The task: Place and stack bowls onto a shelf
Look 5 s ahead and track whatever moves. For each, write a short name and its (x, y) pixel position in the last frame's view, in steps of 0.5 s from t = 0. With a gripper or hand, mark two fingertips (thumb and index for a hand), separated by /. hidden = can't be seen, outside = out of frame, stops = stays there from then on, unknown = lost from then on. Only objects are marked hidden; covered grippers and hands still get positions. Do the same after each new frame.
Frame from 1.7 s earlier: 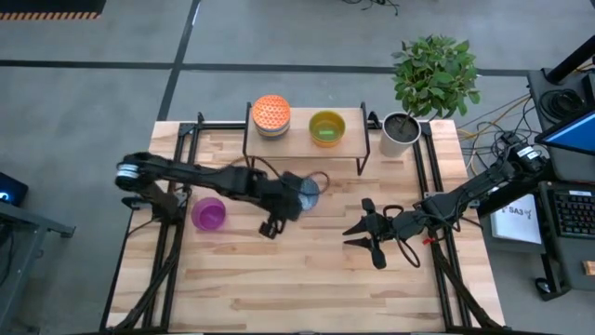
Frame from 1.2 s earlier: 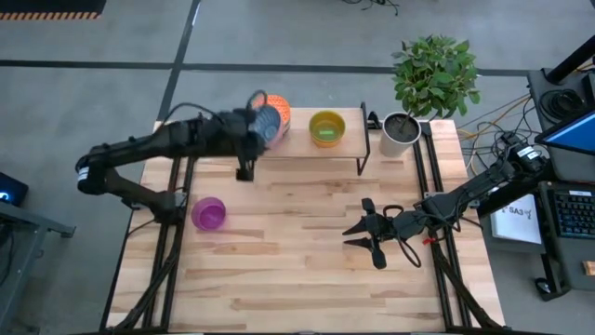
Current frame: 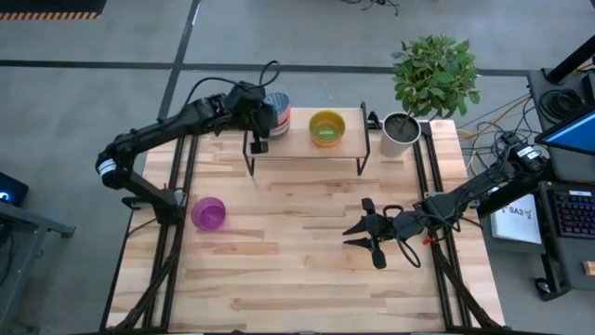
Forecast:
purple plastic bowl: (208, 214) (208, 214) (208, 214) (208, 214) (208, 214) (208, 214) (208, 214) (211, 212) (242, 212) (271, 214) (281, 224)
robot's left gripper: (276, 119)/(276, 124) (275, 113)/(277, 126) (282, 120)/(283, 124) (277, 125)/(278, 128) (238, 198)/(239, 201) (218, 212)/(222, 217) (221, 216)/(227, 224) (222, 222)/(224, 225) (243, 228)/(243, 228) (270, 230)/(270, 230) (275, 240)/(275, 240)
robot's right gripper: (343, 242)/(343, 236) (343, 242)/(343, 236) (343, 242)/(343, 236) (343, 242)/(343, 236) (343, 240)/(342, 234) (343, 240)/(342, 234) (343, 240)/(342, 234) (343, 240)/(342, 234) (342, 238)/(342, 232) (340, 234)/(340, 228) (329, 231)/(328, 226)

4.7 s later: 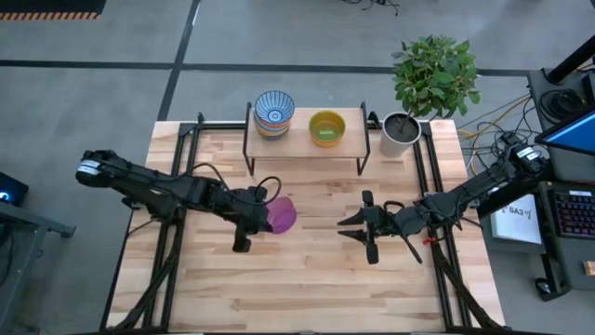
purple plastic bowl: (278, 215) (283, 230) (285, 233) (287, 234) (289, 231) (292, 225) (301, 206) (313, 163) (320, 137) (324, 129) (328, 123)
hand on the left: outside outside outside outside (179, 9)/(172, 17) (90, 53)/(79, 64) outside outside outside outside outside
hand on the right: outside outside outside (311, 20)/(312, 27) (245, 35)/(247, 42) (107, 97)/(109, 105) outside outside outside outside outside
robot's left gripper: (273, 230)/(273, 230) (276, 244)/(276, 244) (279, 248)/(279, 248) (279, 249)/(279, 249) (280, 248)/(280, 248) (284, 243)/(280, 251) (279, 211)/(276, 221) (270, 200)/(269, 210) stops
robot's right gripper: (338, 231)/(338, 225) (323, 233)/(323, 226) (307, 241)/(305, 227) (299, 243)/(295, 230) (297, 242)/(296, 240) (296, 242)/(296, 241) (307, 228)/(307, 227) (312, 186)/(312, 186) (325, 136)/(325, 136) stops

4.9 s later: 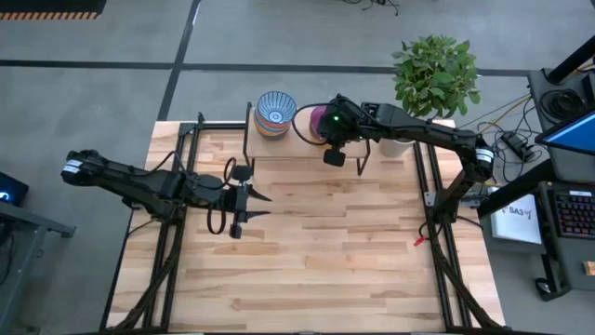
robot's left gripper: (271, 201)/(270, 211) (271, 201)/(270, 211) (271, 201)/(270, 211) (258, 199)/(257, 208) (235, 190)/(234, 199) (223, 186)/(223, 192) (226, 188)/(226, 193) (233, 193)/(233, 197) (234, 189)/(234, 193) stops
robot's right gripper: (323, 135)/(323, 135) (323, 135)/(324, 134) (323, 138)/(324, 131) (323, 157)/(324, 152) (339, 174)/(339, 171) (359, 178)/(359, 175) (373, 184)/(373, 181) (380, 186)/(380, 183) (377, 203)/(377, 200) stops

